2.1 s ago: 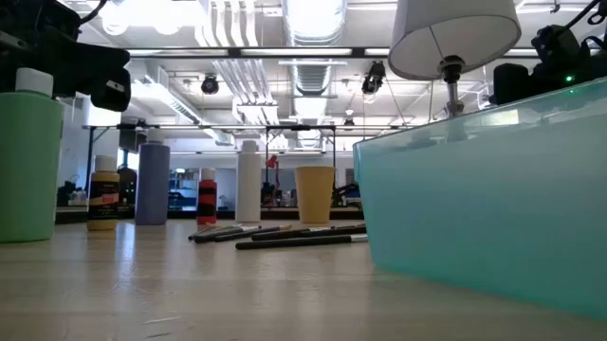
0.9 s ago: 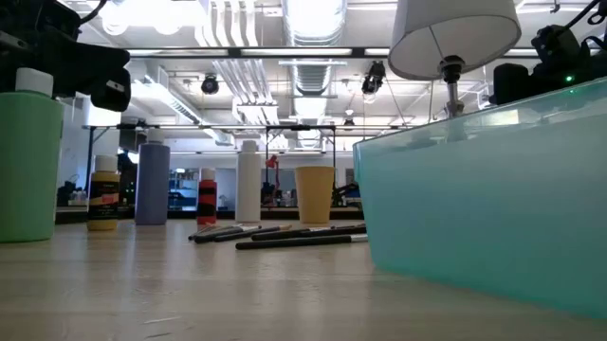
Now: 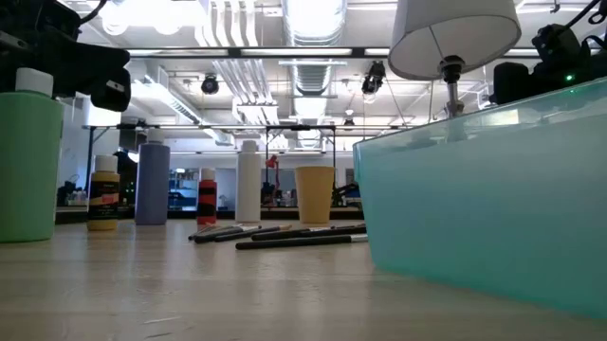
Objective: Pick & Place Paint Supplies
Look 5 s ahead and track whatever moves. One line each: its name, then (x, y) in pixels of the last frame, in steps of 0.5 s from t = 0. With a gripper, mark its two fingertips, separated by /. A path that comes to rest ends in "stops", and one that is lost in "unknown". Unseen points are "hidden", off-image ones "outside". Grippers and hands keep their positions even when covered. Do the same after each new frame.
robot's right gripper: (487, 100)/(487, 100) (471, 63)/(471, 63) outside (435, 4)/(435, 4) (396, 15)/(396, 15) (407, 61)/(407, 61) (403, 99)/(397, 98) (404, 139)/(392, 134) (406, 168)/(396, 165) (401, 186)/(393, 184) (399, 201)/(393, 199)

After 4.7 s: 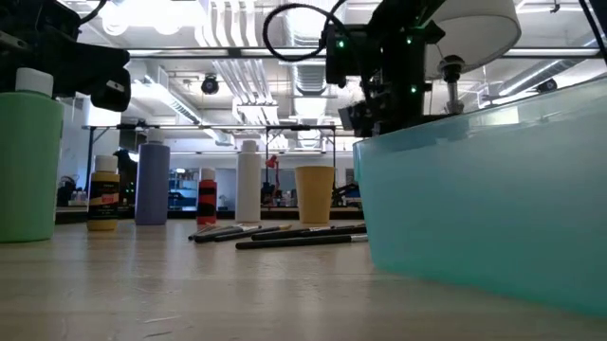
black paintbrush with brown bristles: (353, 230) (353, 230) (353, 230) (353, 230) (354, 229) (354, 171) (344, 116) (336, 94) (338, 102) (333, 129) (328, 155)
robot's right gripper: (400, 192)/(393, 190) (399, 209)/(394, 207) (409, 228)/(400, 223) (408, 231)/(402, 228) (410, 229)/(410, 229) (408, 180)/(408, 180) (367, 109)/(367, 108) (359, 86)/(359, 86) (354, 80)/(354, 80) (349, 104)/(349, 104) (344, 123)/(344, 123)

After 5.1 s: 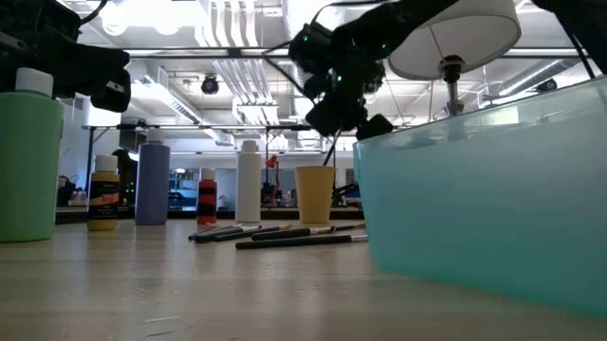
black paintbrush with brown bristles: (327, 160) (322, 174) (318, 180) stops
robot's right gripper: (342, 131)/(342, 131) (340, 142)/(340, 142) (334, 147)/(331, 145) (342, 137)/(332, 126) (332, 92)/(328, 79) (307, 95)/(304, 91) (310, 147)/(308, 141) (310, 169)/(308, 164) (312, 163)/(311, 158) (314, 165)/(313, 161) (315, 166)/(314, 162)

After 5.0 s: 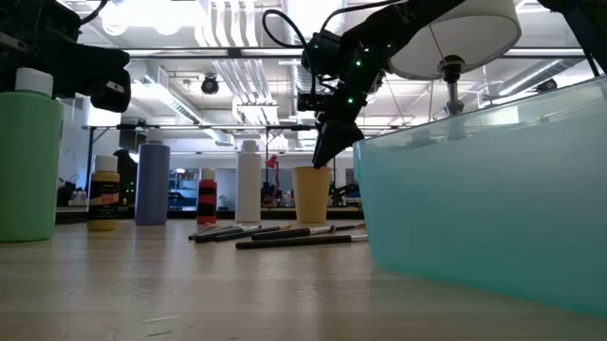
tan paper cup: (312, 194) (312, 194) (312, 194) (314, 194) (316, 193) (323, 189) (327, 175) (329, 173) (331, 183) (334, 193) (339, 193)
black paintbrush with brown bristles: (320, 182) (320, 182) (320, 182) (322, 182) (325, 182) (335, 178) (342, 162) hidden hidden hidden hidden
robot's right gripper: (315, 166)/(314, 162) (316, 167)/(316, 163) (317, 172)/(316, 167) (318, 172)/(318, 170) (322, 174)/(321, 172) (329, 177)/(329, 176) (338, 160)/(338, 160) (335, 156)/(335, 156) (333, 169)/(333, 169) (336, 175)/(336, 175) (340, 173)/(340, 173)

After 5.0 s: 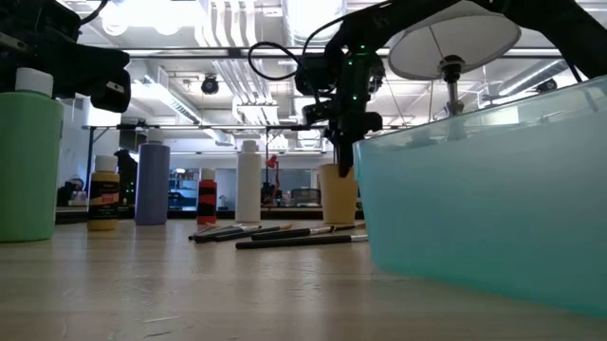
robot's right gripper: (340, 173)/(340, 173) (339, 171)/(338, 171) (339, 170)/(336, 170) (337, 136)/(333, 137) (354, 61)/(350, 66) (367, 48)/(362, 52) (369, 127)/(365, 127) (362, 160)/(354, 156) (346, 176)/(340, 171) (363, 199)/(357, 195) (368, 209)/(355, 200)

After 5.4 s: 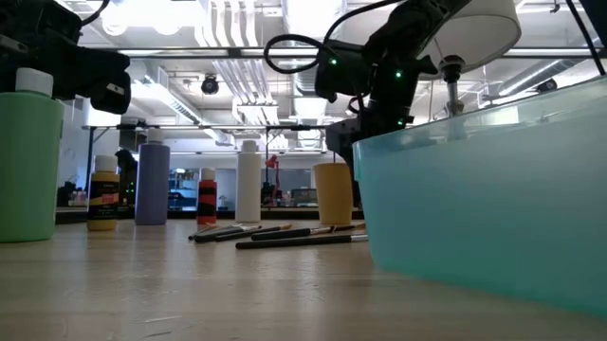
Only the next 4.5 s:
thin black paintbrush: (328, 229) (328, 229) (329, 229) (332, 226) (321, 137) (326, 87) (338, 84) (340, 116) (341, 135) (345, 155)
robot's right gripper: (367, 209)/(356, 202) (371, 228)/(362, 223) (365, 227)/(363, 226) (368, 222)/(368, 222) (347, 134)/(347, 134) (337, 61)/(337, 61) (352, 64)/(352, 64) (347, 98)/(347, 98) (348, 105)/(348, 105) (354, 127)/(354, 127)

